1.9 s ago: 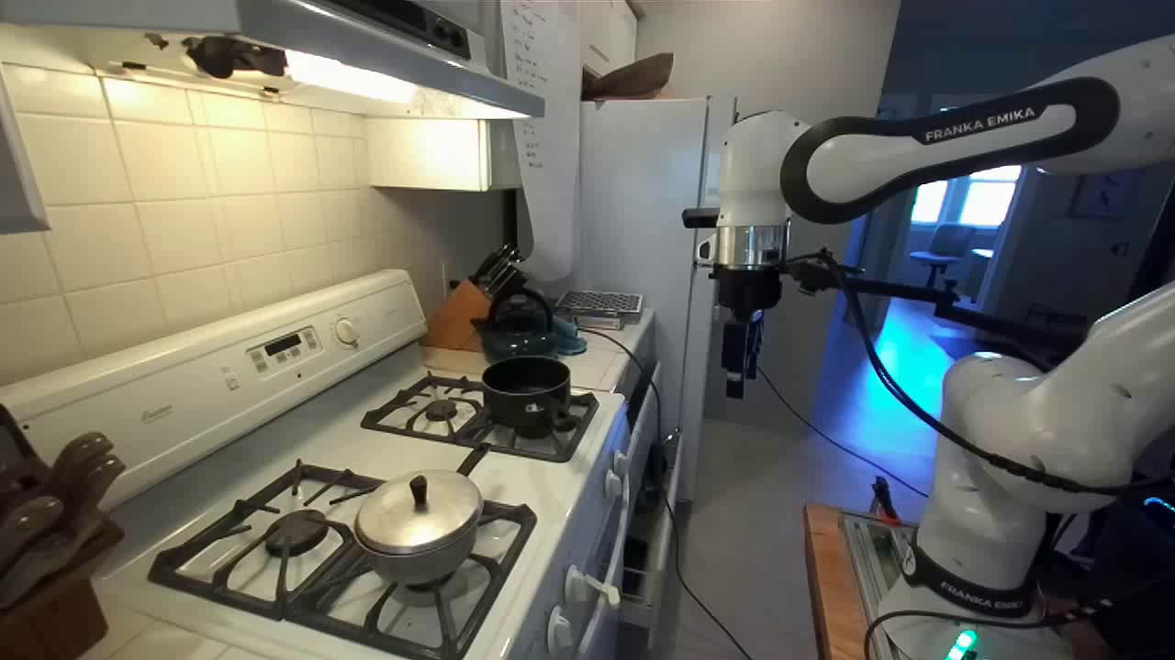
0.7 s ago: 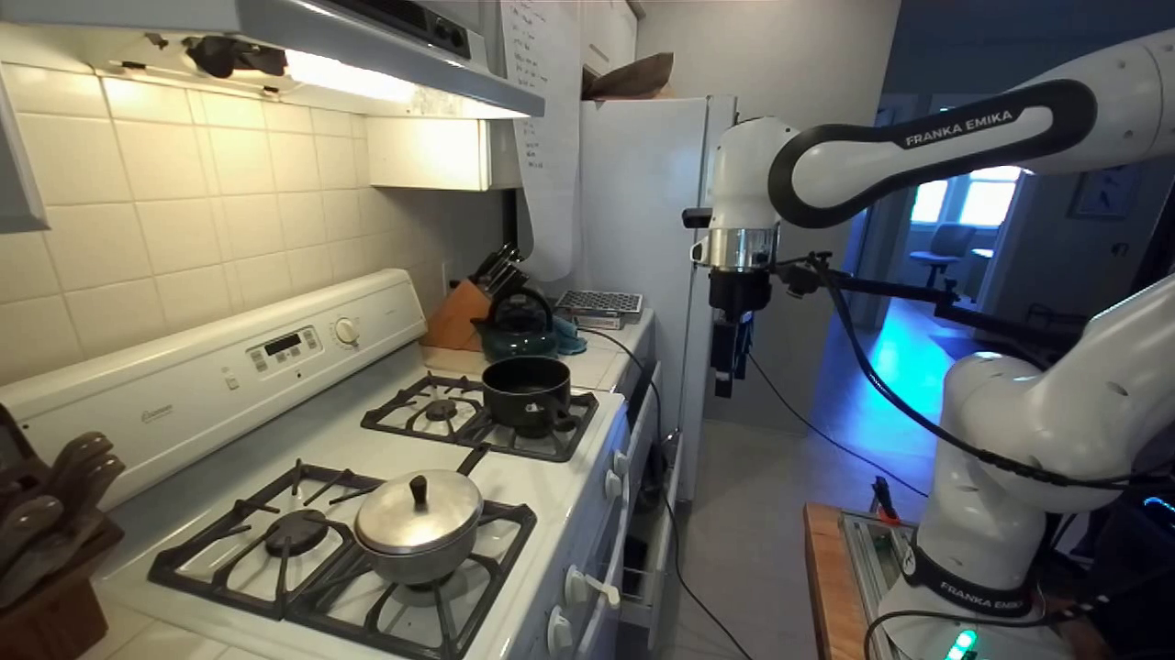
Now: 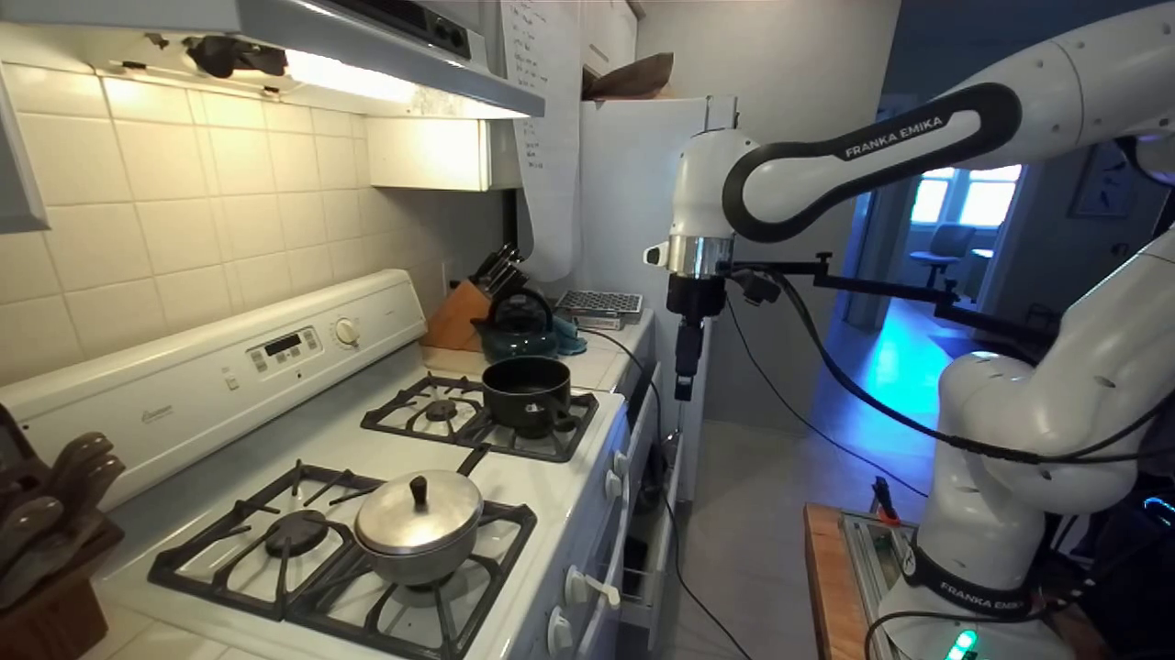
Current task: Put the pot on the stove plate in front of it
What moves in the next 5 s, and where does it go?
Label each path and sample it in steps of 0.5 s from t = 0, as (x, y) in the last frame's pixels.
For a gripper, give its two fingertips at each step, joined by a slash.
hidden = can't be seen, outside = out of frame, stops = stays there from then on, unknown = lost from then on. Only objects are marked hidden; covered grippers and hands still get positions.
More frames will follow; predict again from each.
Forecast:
gripper: (685, 379)/(681, 398) (651, 375)/(644, 394) (634, 377)/(626, 396) (618, 372)/(595, 389) (604, 391)/(571, 406) (592, 395)/(557, 407) (586, 407)/(550, 418) (585, 406)/(548, 417) (591, 401)/(554, 414) (599, 398)/(562, 413) (606, 388)/(570, 403)

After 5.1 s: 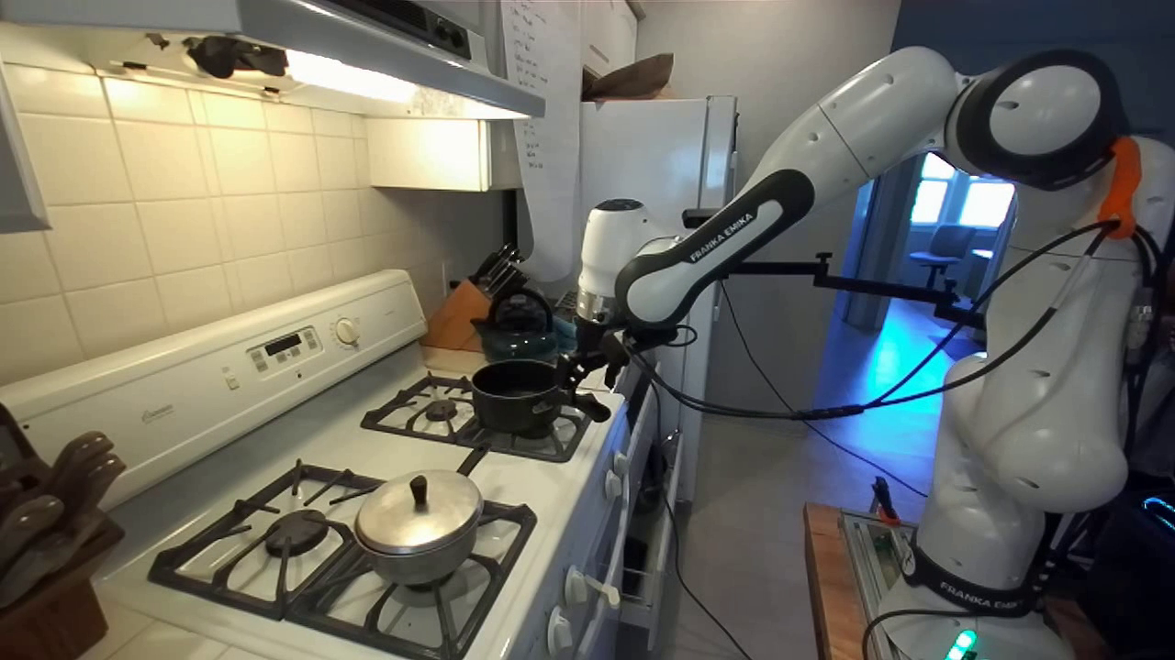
gripper: (607, 386)/(570, 401) (605, 392)/(569, 407) (591, 405)/(572, 413) (583, 406)/(571, 410) (586, 400)/(565, 408) (589, 386)/(552, 397) (571, 399)/(550, 404) (563, 400)/(550, 403) (558, 398)/(546, 401) (548, 396)/(536, 399) (544, 394)/(532, 398)

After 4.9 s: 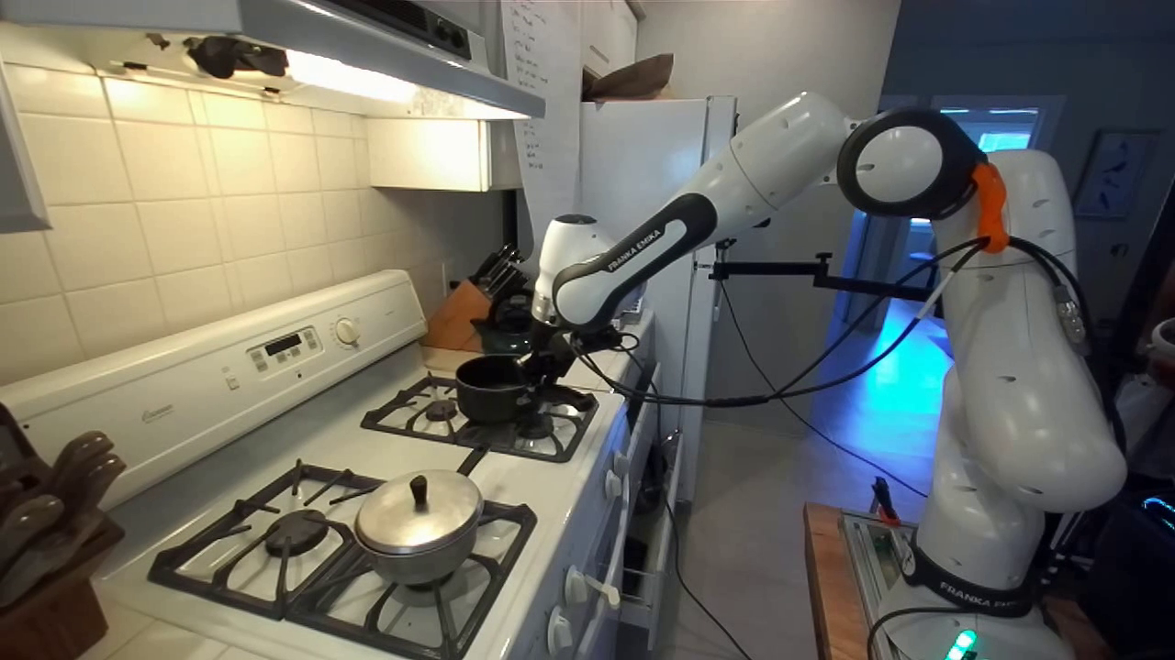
black saucepan: (501, 389) (501, 389) (501, 389) (495, 386) (484, 383) (474, 382) (466, 380) (460, 379) (456, 378) stops
gripper: (544, 395)/(533, 398) (543, 394)/(532, 397) (543, 394)/(532, 397) (540, 388)/(529, 392) (528, 381)/(517, 385) (517, 379)/(506, 382) (509, 379)/(499, 382) (503, 380)/(492, 383) (496, 379)/(485, 382) (489, 378)/(477, 380) (479, 381)/(466, 382)

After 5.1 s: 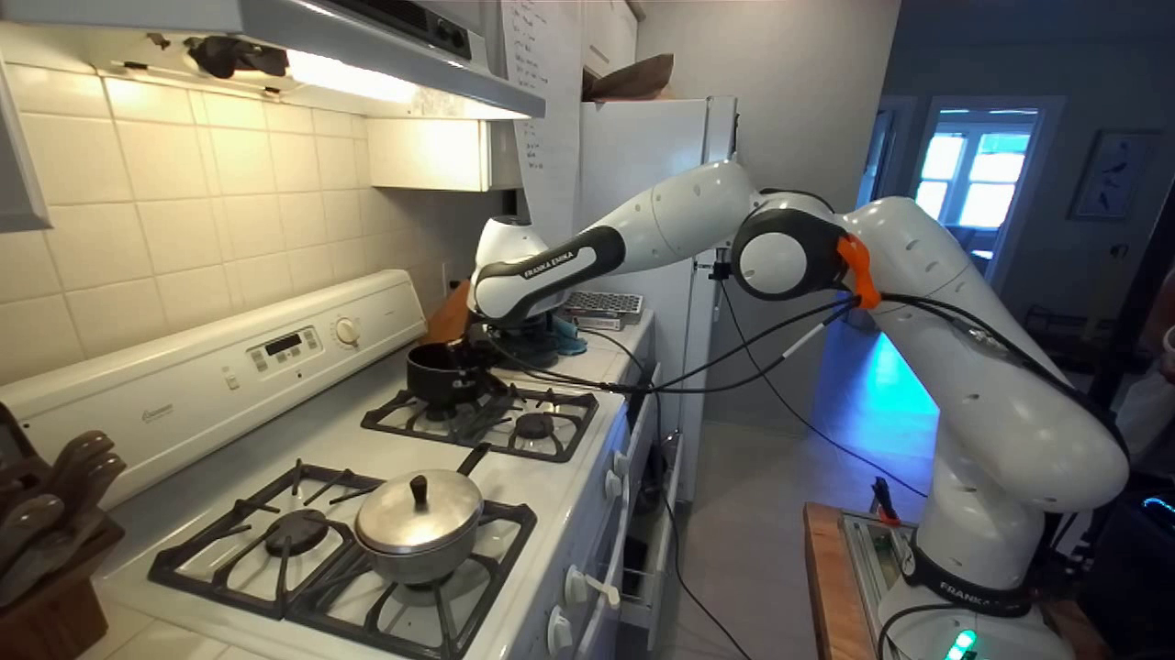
gripper: (478, 381)/(465, 382) (473, 380)/(460, 380) (466, 382)/(452, 382) (464, 383)/(439, 381) (470, 378)/(425, 374) (466, 371)/(421, 366) (476, 358)/(428, 355) (503, 359)/(459, 365) (533, 371)/(498, 385) (553, 379)/(525, 396) (566, 382)/(540, 401)

